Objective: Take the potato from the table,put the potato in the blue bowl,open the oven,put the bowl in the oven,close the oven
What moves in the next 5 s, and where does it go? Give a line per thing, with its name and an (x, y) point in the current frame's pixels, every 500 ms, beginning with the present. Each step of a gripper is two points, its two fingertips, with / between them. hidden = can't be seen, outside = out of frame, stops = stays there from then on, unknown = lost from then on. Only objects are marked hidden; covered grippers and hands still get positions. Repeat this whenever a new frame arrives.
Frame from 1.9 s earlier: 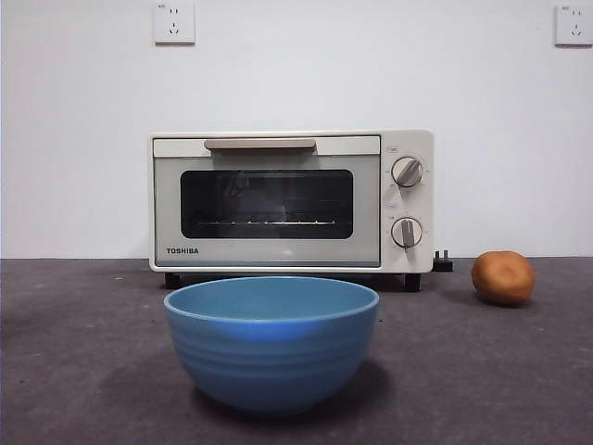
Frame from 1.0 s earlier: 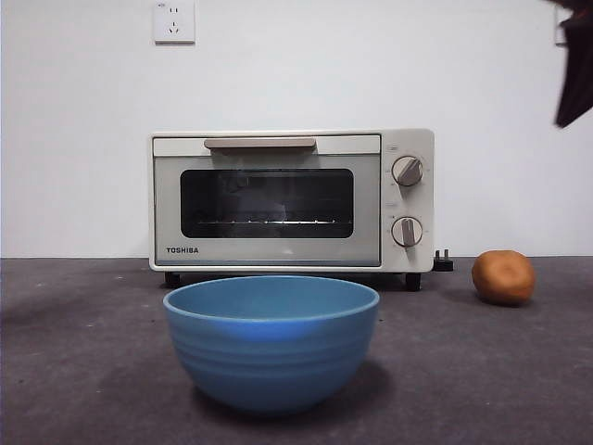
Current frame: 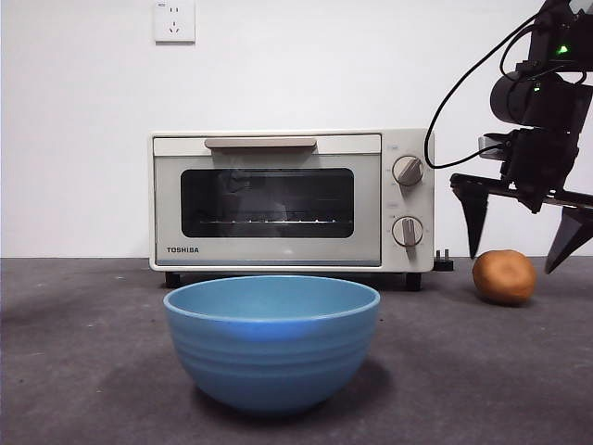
brown potato: (503, 277) (514, 279) (546, 173) (414, 120) (312, 148) (278, 254) (279, 305) (281, 324) stops
left gripper: outside outside outside outside outside outside (66, 74)/(70, 70) (142, 78)/(146, 73) (230, 127)/(233, 123) (228, 140)/(233, 138) (235, 160)/(240, 157)
right gripper: (473, 259)/(547, 273) (484, 268)/(544, 273) (509, 166)/(578, 163) (372, 103)/(452, 102) (267, 125)/(351, 126) (227, 227)/(313, 229) (218, 91)/(302, 126) outside outside outside outside

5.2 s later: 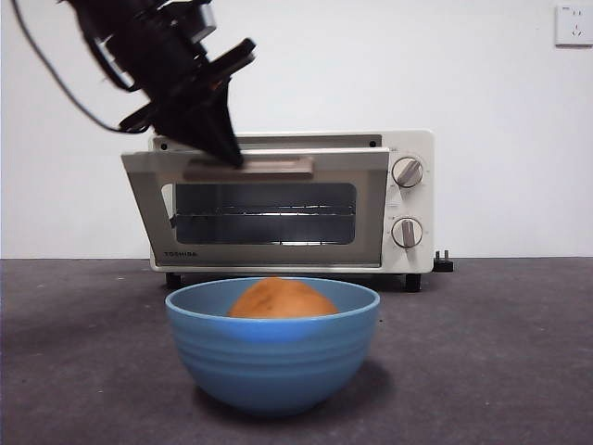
brown potato: (281, 324) (281, 324) (281, 324) (281, 324) (281, 324) (281, 324) (274, 324) (279, 306) (293, 287) hidden hidden
blue bowl: (271, 344) (271, 344) (271, 344) (271, 344) (271, 344) (271, 344) (271, 344) (280, 324) (290, 271) (292, 206) (305, 195)
oven door with glass window: (258, 208) (251, 246) (247, 268) (246, 273) stops
left gripper: (237, 168)/(243, 164) (205, 255)/(211, 251) (182, 293)/(188, 290) (148, 257)/(156, 253) (75, 146)/(84, 141) outside outside outside outside outside outside
right gripper: outside outside outside outside outside (360, 258)/(411, 270) (340, 296)/(416, 315) (349, 299)/(397, 313) (367, 256)/(375, 258) (343, 207)/(349, 210) (347, 202)/(353, 204)

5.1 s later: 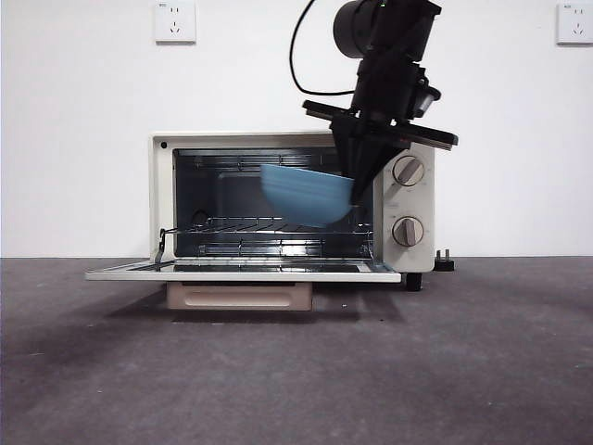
oven door with glass window: (246, 273) (246, 273) (246, 273) (246, 273) (246, 273) (246, 273) (246, 273) (246, 273) (246, 273) (246, 273) (248, 258)
left gripper: outside outside outside outside outside (19, 114)/(33, 106) (34, 134)/(43, 127) (50, 204)/(56, 198) (66, 281)/(71, 274) (88, 300)/(93, 293) (104, 281)/(109, 276)
right gripper: (348, 202)/(354, 204) (346, 206)/(351, 209) (340, 202)/(353, 209) (339, 180)/(359, 189) (344, 116)/(367, 123) (353, 36)/(372, 40) outside outside outside outside outside

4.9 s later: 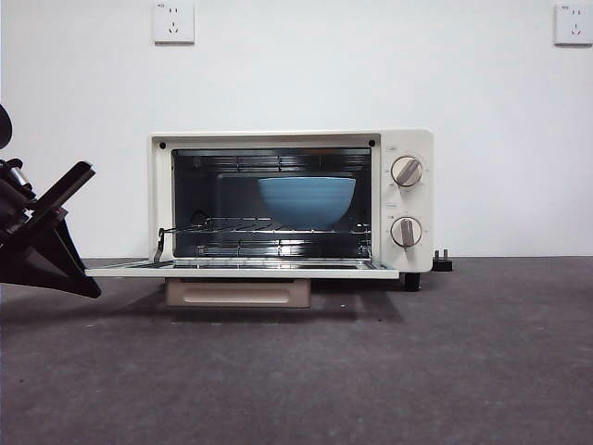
blue bowl: (307, 202) (308, 190) (309, 192) (309, 197) stops
oven door with glass window: (246, 271) (253, 227) (265, 201) stops
left gripper: (95, 298)/(100, 292) (126, 239)/(130, 234) (160, 165)/(163, 161) (165, 146)/(169, 142) outside outside outside outside outside outside outside

